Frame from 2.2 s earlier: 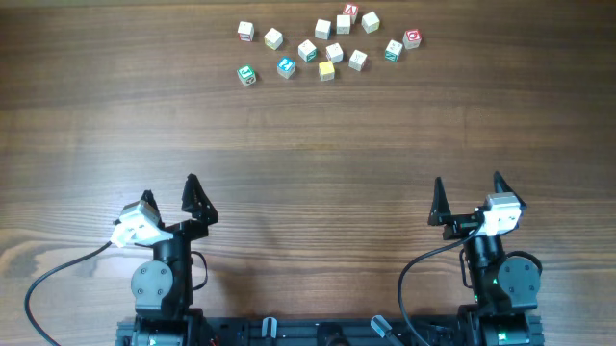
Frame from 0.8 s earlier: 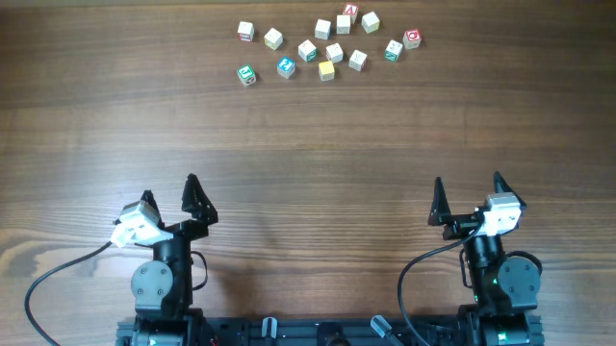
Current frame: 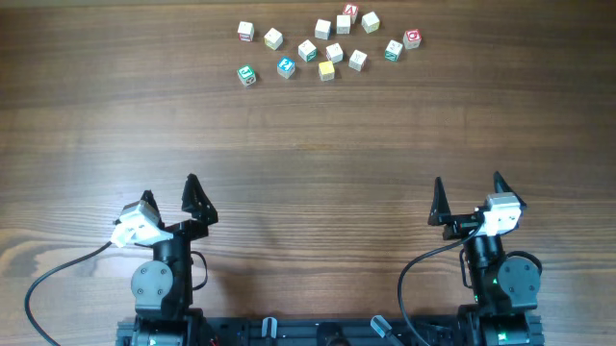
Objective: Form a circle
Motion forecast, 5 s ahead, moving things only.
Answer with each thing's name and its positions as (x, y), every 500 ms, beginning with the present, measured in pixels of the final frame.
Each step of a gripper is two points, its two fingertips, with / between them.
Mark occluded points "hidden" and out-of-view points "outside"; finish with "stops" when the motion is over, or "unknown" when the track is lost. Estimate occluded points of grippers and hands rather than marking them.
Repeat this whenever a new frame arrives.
left gripper: (148, 190)/(192, 174) (148, 190)/(192, 174) (148, 190)/(192, 174) (148, 190)/(192, 174) (148, 190)/(192, 174) (162, 189)/(208, 179) outside outside outside outside (268, 30)/(303, 36)

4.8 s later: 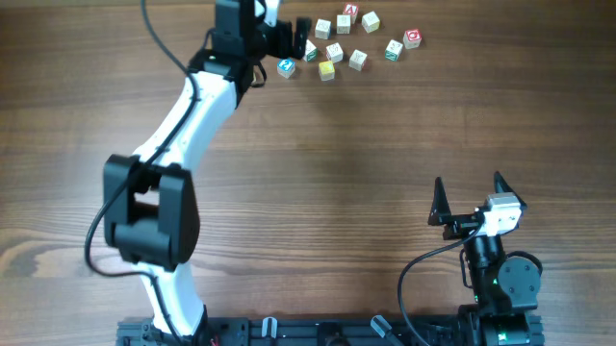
blue number 2 block: (286, 67) hidden (286, 67) hidden hidden hidden hidden (368, 132) stops
left gripper: (264, 10)/(305, 18) (273, 53)/(301, 56) (275, 64)/(297, 66) (274, 64)/(293, 66) (269, 56)/(288, 59) (321, 98)/(340, 106) (346, 133)/(362, 140) (355, 129)/(372, 137) (359, 129)/(375, 137) (351, 90)/(382, 102) (293, 17)/(332, 21)

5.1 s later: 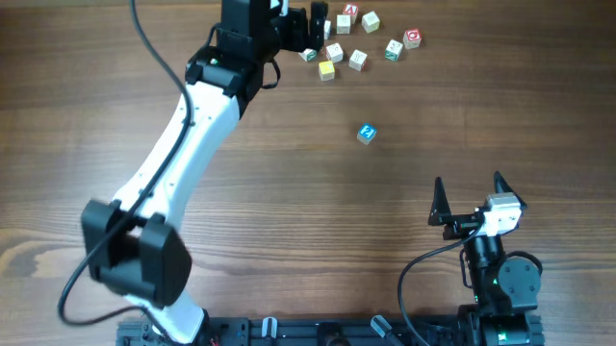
yellow block: (326, 70) hidden hidden hidden hidden hidden hidden hidden (370, 156) stops
left gripper: (279, 1)/(320, 3) (309, 46)/(338, 47) (316, 64)/(337, 65) (312, 66)/(329, 68) (316, 77)/(334, 80) (355, 136)/(374, 142) (359, 152)/(377, 160) (361, 147)/(384, 159) (342, 132)/(373, 146) (244, 78)/(287, 86) (183, 42)/(235, 48)
right gripper: (438, 177)/(497, 171) (438, 177)/(497, 171) (438, 177)/(497, 171) (438, 177)/(497, 171) (438, 177)/(497, 171) (438, 177)/(497, 171) (438, 177)/(497, 171) (438, 177)/(497, 171) (440, 176)/(496, 171) (448, 172)/(491, 170) (450, 148)/(491, 151)

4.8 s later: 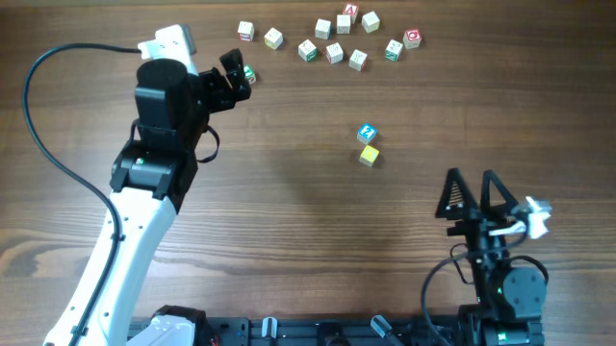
white block with green letter: (394, 50) (394, 50) (394, 50) hidden hidden hidden (424, 131) hidden (395, 127) (393, 131) (390, 136)
left gripper: (186, 46)/(236, 50) (180, 35)/(234, 45) (184, 42)/(236, 57) (186, 52)/(234, 64) (188, 62)/(232, 72) (189, 63)/(232, 73) (189, 63)/(232, 73) (190, 69)/(232, 78) (191, 71)/(232, 80) stops
right gripper: (453, 169)/(488, 170) (446, 115)/(495, 123) (414, 35)/(423, 3) (400, 42)/(413, 22) (387, 50)/(404, 41) (391, 54)/(408, 47) (410, 112)/(429, 109) (437, 125)/(451, 112) (414, 131)/(423, 114) (388, 138)/(397, 123) (385, 142)/(394, 128)

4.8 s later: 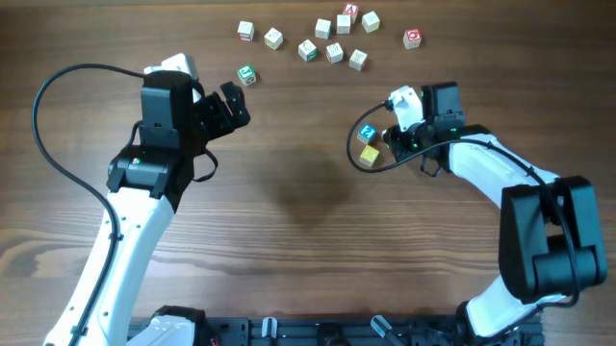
right gripper: (386, 142)/(395, 128) (385, 142)/(394, 128) (383, 141)/(393, 128) (383, 142)/(392, 128) (382, 142)/(392, 128) (381, 142)/(391, 127) (386, 144)/(394, 127) (401, 148)/(402, 130) (395, 153)/(397, 139) (391, 152)/(394, 138) (390, 151)/(393, 137)

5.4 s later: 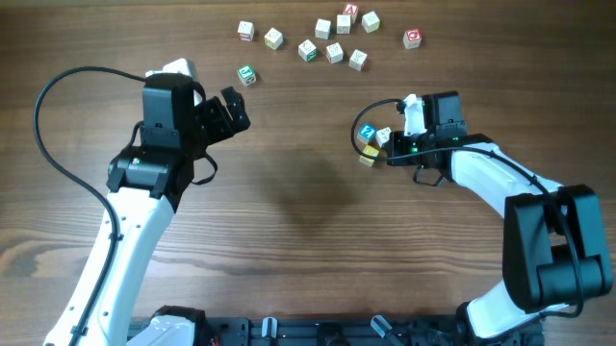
right gripper: (389, 151)/(393, 136) (385, 158)/(392, 142) (370, 162)/(382, 146) (353, 162)/(372, 146) (357, 160)/(376, 148) (359, 159)/(377, 149) (361, 158)/(378, 148) (363, 157)/(380, 148) (361, 157)/(381, 148) (357, 157)/(382, 147) (356, 142)/(384, 135)

